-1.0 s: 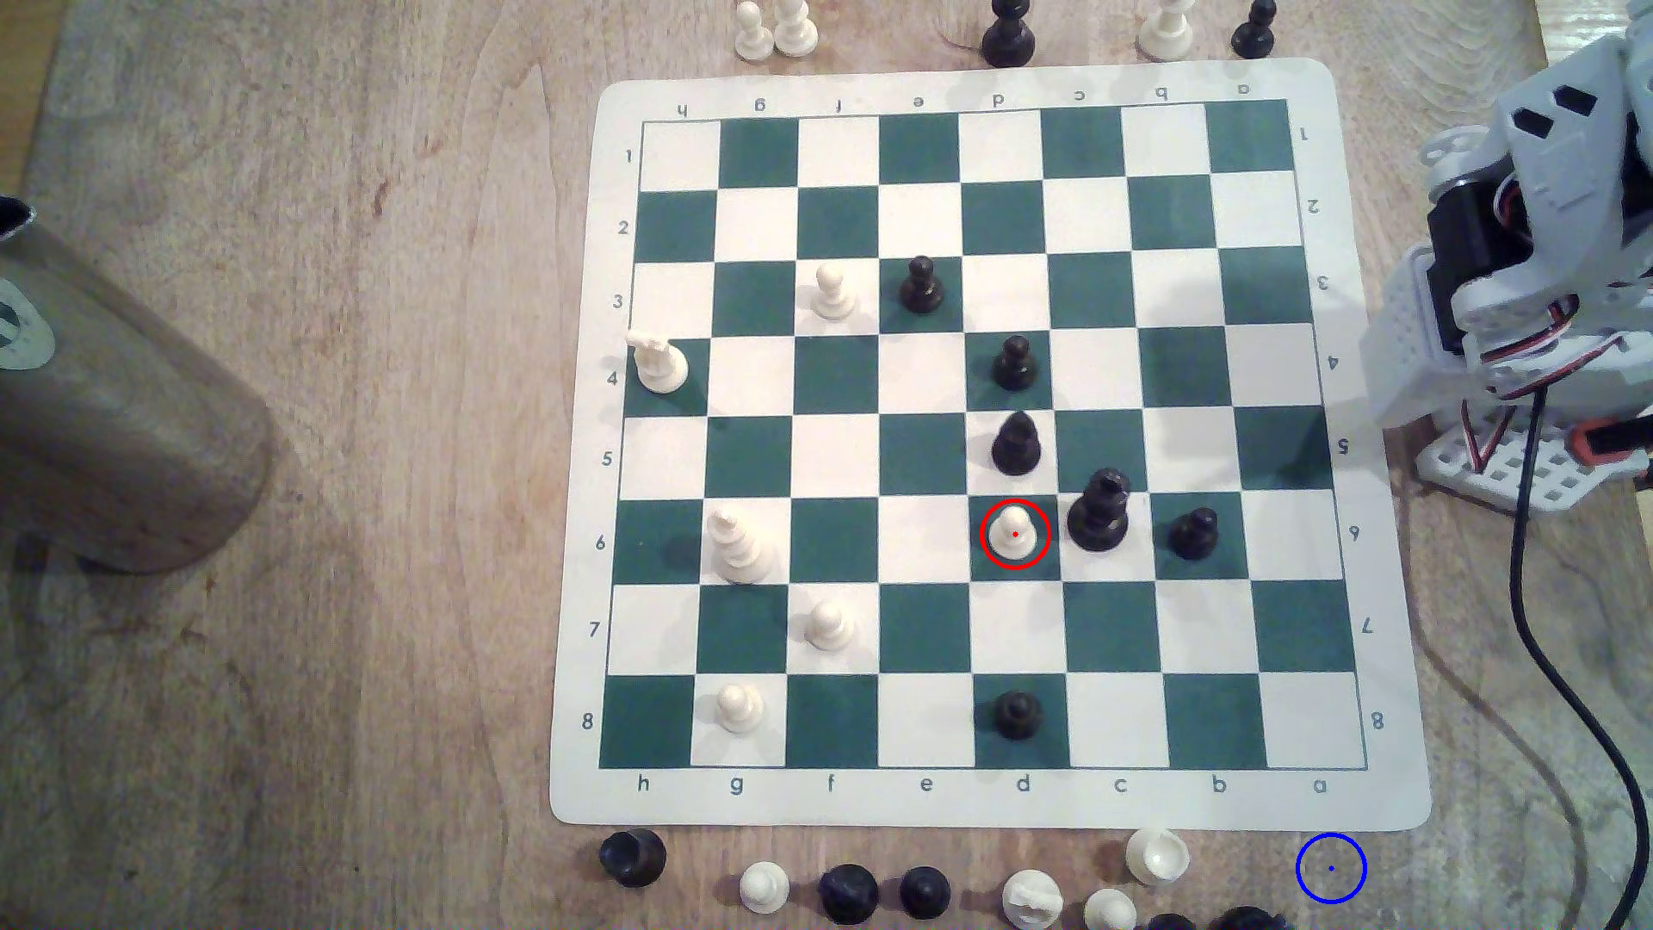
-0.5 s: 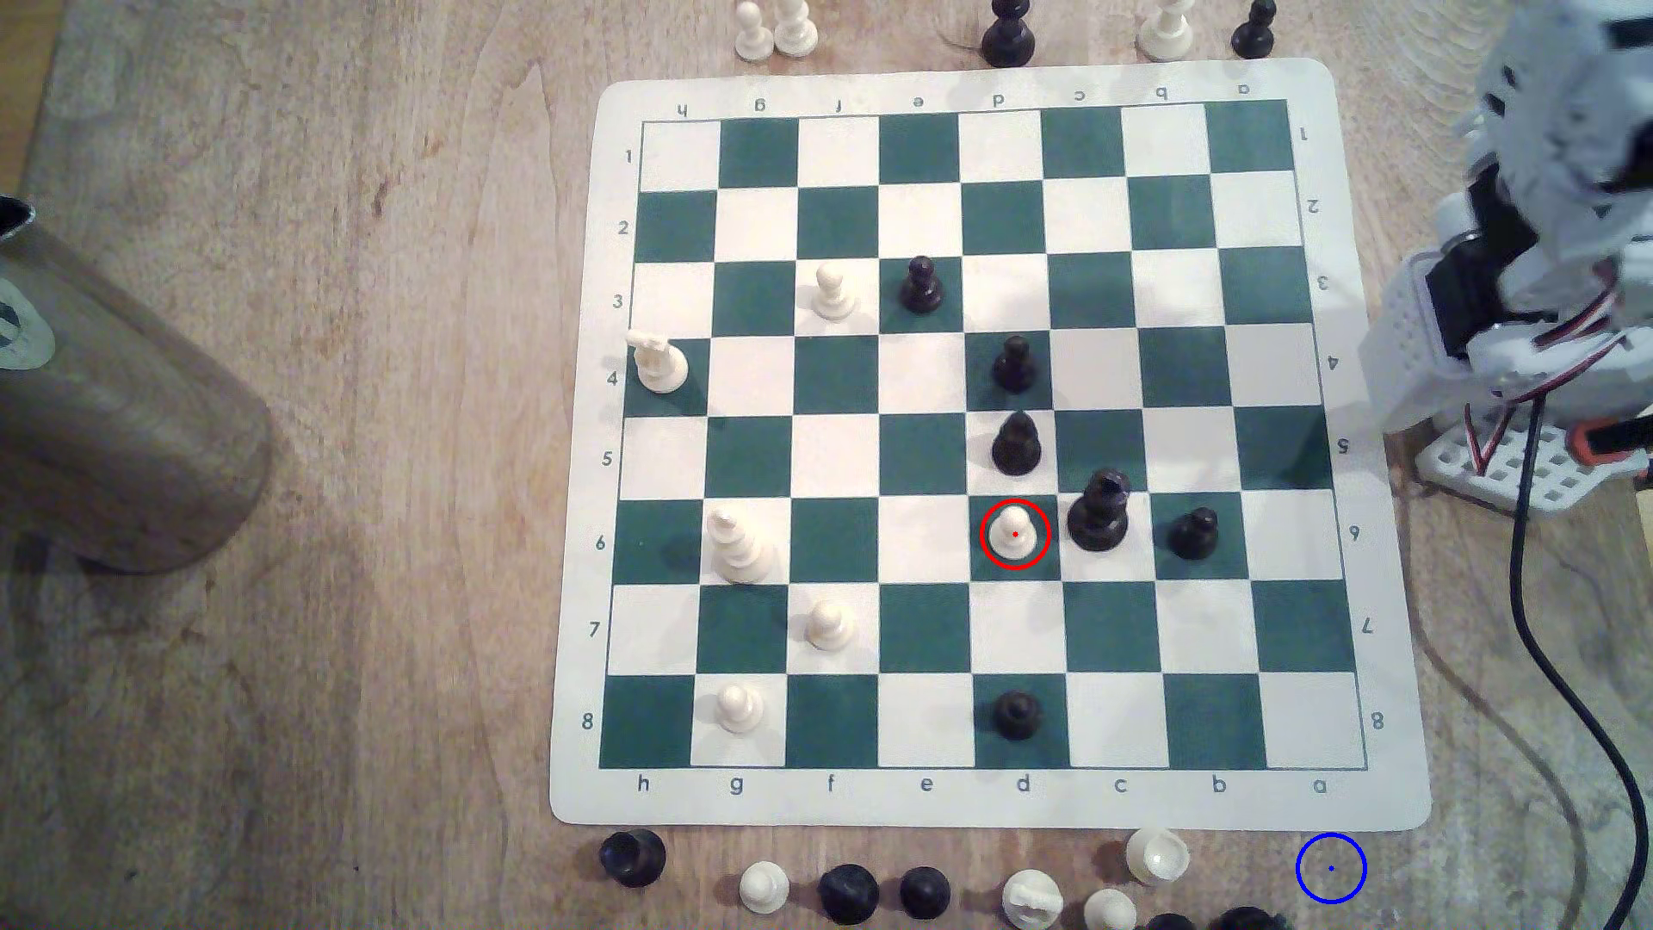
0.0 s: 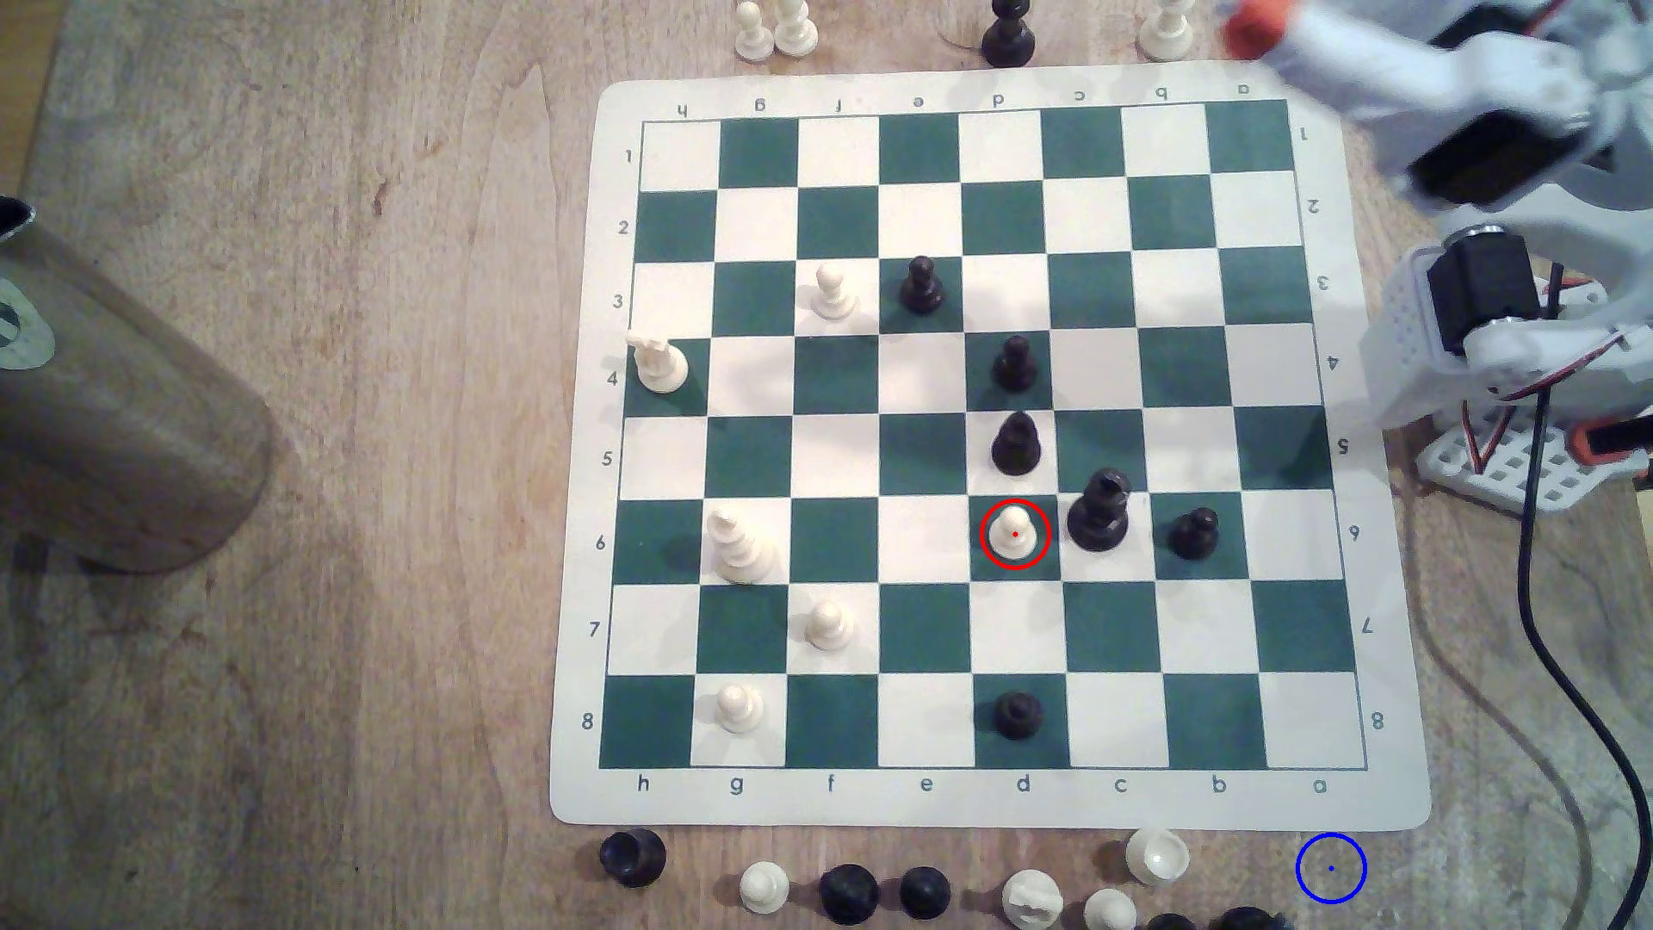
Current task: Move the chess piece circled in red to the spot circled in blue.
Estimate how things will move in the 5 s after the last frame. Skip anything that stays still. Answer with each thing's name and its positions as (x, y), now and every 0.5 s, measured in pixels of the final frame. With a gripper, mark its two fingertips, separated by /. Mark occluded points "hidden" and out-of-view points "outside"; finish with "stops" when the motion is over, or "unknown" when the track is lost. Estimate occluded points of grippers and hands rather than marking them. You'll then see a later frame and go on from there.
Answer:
gripper: (1126, 31)/(1126, 32) (1007, 364)/(1018, 388) (1037, 477)/(1068, 524) (1015, 491)/(1041, 530) (1004, 509)/(1024, 541) (1001, 513)/(1015, 535) (1011, 513)/(1020, 528) (1212, 668)/(1229, 681) (1349, 894)/(1370, 901) (1325, 894)/(1346, 900) (1320, 878)/(1339, 883)

